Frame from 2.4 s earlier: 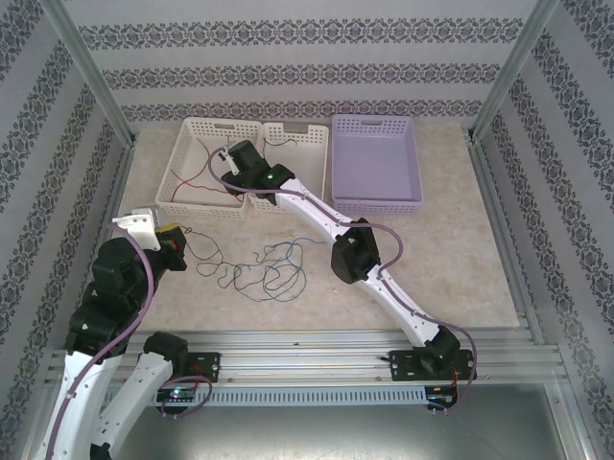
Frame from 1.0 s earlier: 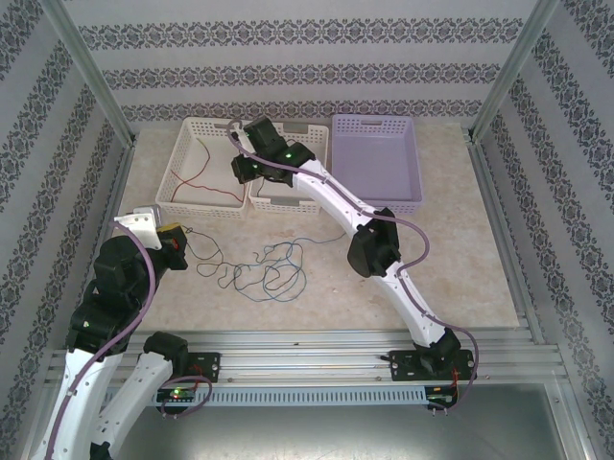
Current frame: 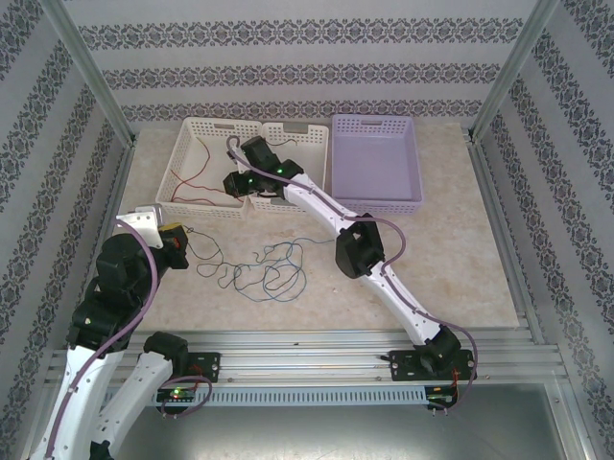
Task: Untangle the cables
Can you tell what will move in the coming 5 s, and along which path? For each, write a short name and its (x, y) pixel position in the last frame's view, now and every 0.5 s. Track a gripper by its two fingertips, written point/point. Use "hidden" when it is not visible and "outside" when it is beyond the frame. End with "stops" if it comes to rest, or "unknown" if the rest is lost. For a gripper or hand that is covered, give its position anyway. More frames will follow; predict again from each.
black cable: (213, 261) (213, 261) (215, 259) (215, 258) (216, 256) (217, 255) (218, 254) (226, 252) (231, 251) (238, 209) (270, 153)
black cable: (278, 269) (278, 269) (278, 269) (278, 269) (278, 269) (278, 269) (283, 269) (325, 241) (395, 221) (391, 233) (390, 237)
blue cable: (297, 251) (297, 251) (297, 251) (297, 251) (297, 251) (297, 251) (297, 255) (335, 247) (402, 253) (399, 263) (399, 263)
blue cable: (270, 277) (270, 277) (270, 277) (270, 277) (270, 277) (270, 277) (270, 278) (310, 262) (379, 258) stops
robot's left gripper: (181, 225)/(181, 225) (181, 225)/(181, 225) (184, 224)/(184, 224) (192, 214)/(192, 214) (192, 215)/(192, 215) (191, 215)/(191, 215) (191, 215)/(191, 215) (190, 215)/(190, 215) (188, 215)/(188, 215) (204, 147)/(204, 147) (248, 78)/(248, 78)
robot's right gripper: (228, 187)/(230, 186) (214, 160)/(226, 157) (247, 188)/(260, 181) (268, 266)/(281, 258) (261, 265)/(274, 260) (264, 259)/(273, 257) (281, 247)/(281, 247) (336, 203)/(336, 203) (387, 191)/(387, 191) (383, 204)/(383, 204) (383, 216)/(383, 216)

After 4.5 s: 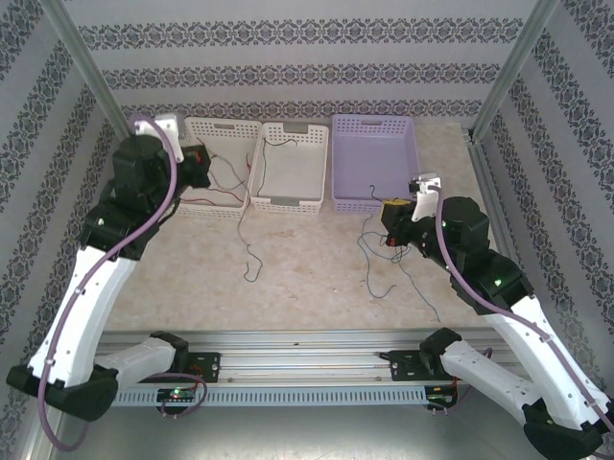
black cable: (238, 209) (270, 153) (286, 134) (306, 124) (316, 118) (312, 111) (307, 105) (268, 98) (286, 100) (306, 84) (290, 136)
robot's left gripper: (203, 149)/(203, 149) (247, 79)/(247, 79) (250, 27)/(250, 27) (288, 36)/(288, 36) (292, 28)/(292, 28) (285, 9)/(285, 9) outside outside outside outside (288, 11)/(288, 11)
robot's right gripper: (383, 204)/(383, 204) (383, 216)/(383, 216) (386, 224)/(386, 224) (381, 231)/(381, 231) (383, 232)/(383, 232) (381, 233)/(381, 233) (377, 233)/(377, 233) stops

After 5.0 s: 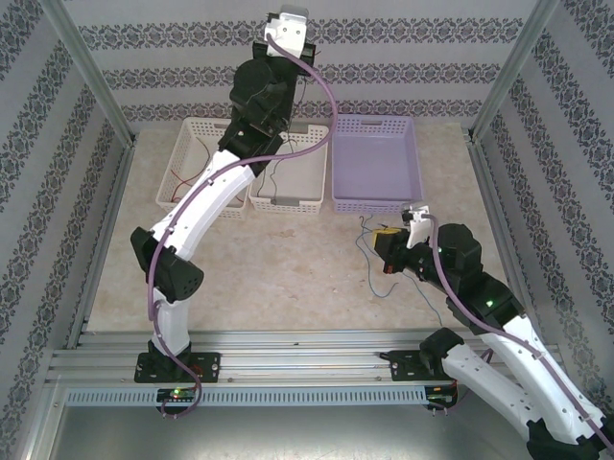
black cable: (290, 136) (298, 154) (303, 167) (303, 172) stops
black cable: (383, 241) (381, 244) (380, 245) (379, 246) (376, 245) (365, 240) (354, 235) (350, 230) stops
blue cable: (398, 263) (397, 263) (396, 264) (396, 264) (393, 265) (374, 271) (356, 276) (346, 278) stops
blue cable: (381, 262) (381, 262) (381, 262) (381, 262) (379, 262) (369, 265) (359, 267) (353, 267) stops
robot's left gripper: (288, 11)/(288, 11) (289, 45)/(289, 45) (289, 128)/(289, 128) (277, 145)/(292, 147) (271, 150)/(302, 153) (286, 224)/(310, 220) (331, 266)/(348, 271) (332, 270)/(350, 278) (324, 274)/(340, 284) (316, 274)/(334, 283) (323, 269)/(336, 275)
robot's right gripper: (373, 233)/(373, 233) (371, 238)/(371, 238) (371, 240)/(371, 240) (369, 242)/(369, 242) (364, 237)/(364, 237) (338, 205)/(338, 205) (336, 202)/(336, 202) (341, 198)/(341, 198) stops

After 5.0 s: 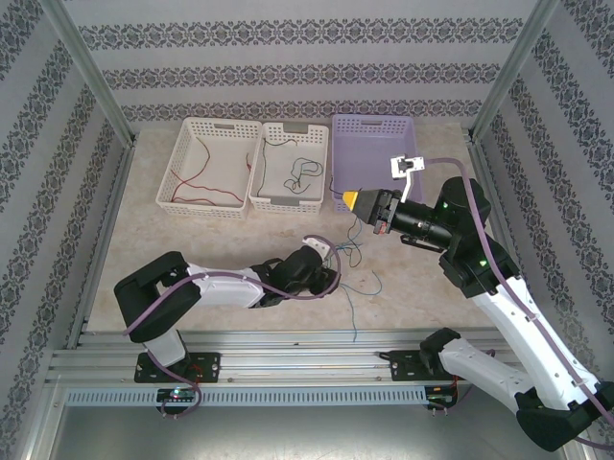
black cable: (350, 228) (346, 234) (337, 241) (321, 231) (334, 252) stops
blue cable: (343, 278) (332, 272) (251, 234) (184, 206) (223, 213) (262, 203) (324, 175) (379, 151) (372, 158) (374, 159) (376, 161)
blue cable: (351, 266) (346, 266) (326, 266) (293, 237) (287, 269) stops
robot's left gripper: (323, 269)/(336, 275) (321, 260)/(321, 260) (230, 224)/(230, 224) (149, 199)/(149, 199) (220, 204)/(220, 204) (230, 198)/(230, 198) (325, 150)/(325, 150) (386, 121)/(386, 121) (355, 146)/(366, 147) (354, 134)/(385, 139) (291, 190)/(324, 198)
robot's right gripper: (345, 196)/(345, 196) (356, 200)/(356, 200) (388, 221)/(388, 221) (398, 232)/(398, 232) (361, 232)/(374, 235) (309, 264)/(322, 261) (362, 241)/(378, 236) (403, 259)/(421, 252) (409, 267)/(428, 259) (392, 264)/(413, 258) (382, 263)/(403, 259)

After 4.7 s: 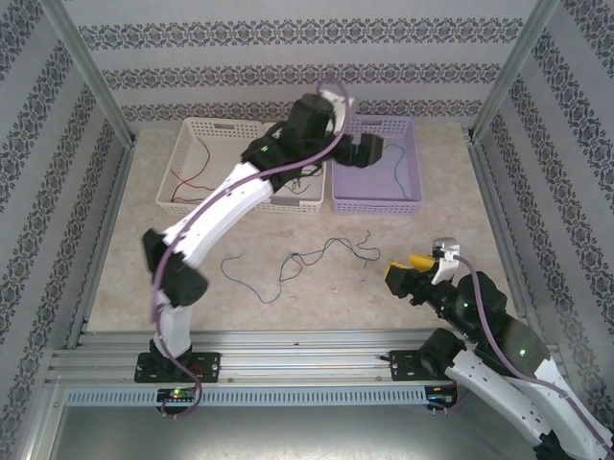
blue cable: (287, 269) (287, 269) (287, 269) (287, 269) (289, 269) (291, 269) (293, 269) (299, 274) (304, 277) stops
robot's left gripper: (342, 134)/(376, 143) (269, 232)/(301, 238) (269, 261)/(288, 265) (277, 271)/(288, 273) (283, 273)/(286, 273) (288, 268)/(288, 268) (290, 270)/(290, 270) (284, 269)/(290, 269) (283, 276)/(295, 274) (292, 269)/(299, 267) (299, 271)/(300, 271)
robot's right gripper: (387, 262)/(408, 257) (379, 261)/(399, 258) (367, 263)/(387, 261) (363, 264)/(382, 262) (356, 266)/(374, 264) (317, 276)/(334, 275) (301, 267)/(305, 268) (318, 261)/(318, 261) (324, 261)/(324, 261) stops

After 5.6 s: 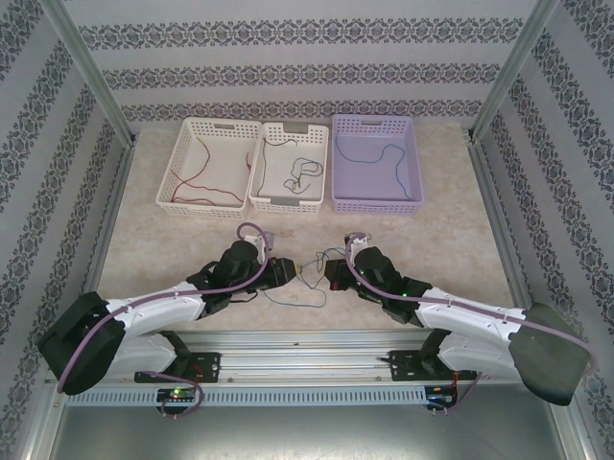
black cable: (341, 257) (341, 258) (341, 258) (342, 258) (350, 256) (358, 259) (372, 268) stops
blue cable: (307, 279) (306, 279) (306, 279) (301, 274) (278, 250) (240, 232) (192, 213) (227, 188) (304, 135) (359, 108) (377, 144)
robot's left gripper: (292, 269)/(297, 268) (291, 273)/(298, 272) (293, 276)/(298, 275) (282, 264)/(282, 264) (228, 238)/(228, 238) (192, 216)/(192, 216) (162, 189)/(162, 189) (180, 160)/(180, 160) (273, 100)/(273, 100) (344, 71)/(344, 71) (361, 112)/(361, 112)
robot's right gripper: (325, 264)/(325, 264) (326, 264)/(326, 264) (325, 264)/(325, 264) (339, 265)/(339, 265) (397, 255)/(397, 255) (415, 264)/(415, 264) (417, 268)/(417, 268) (412, 266)/(412, 266) (409, 264)/(409, 264) (402, 264)/(402, 264) (398, 265)/(398, 265)

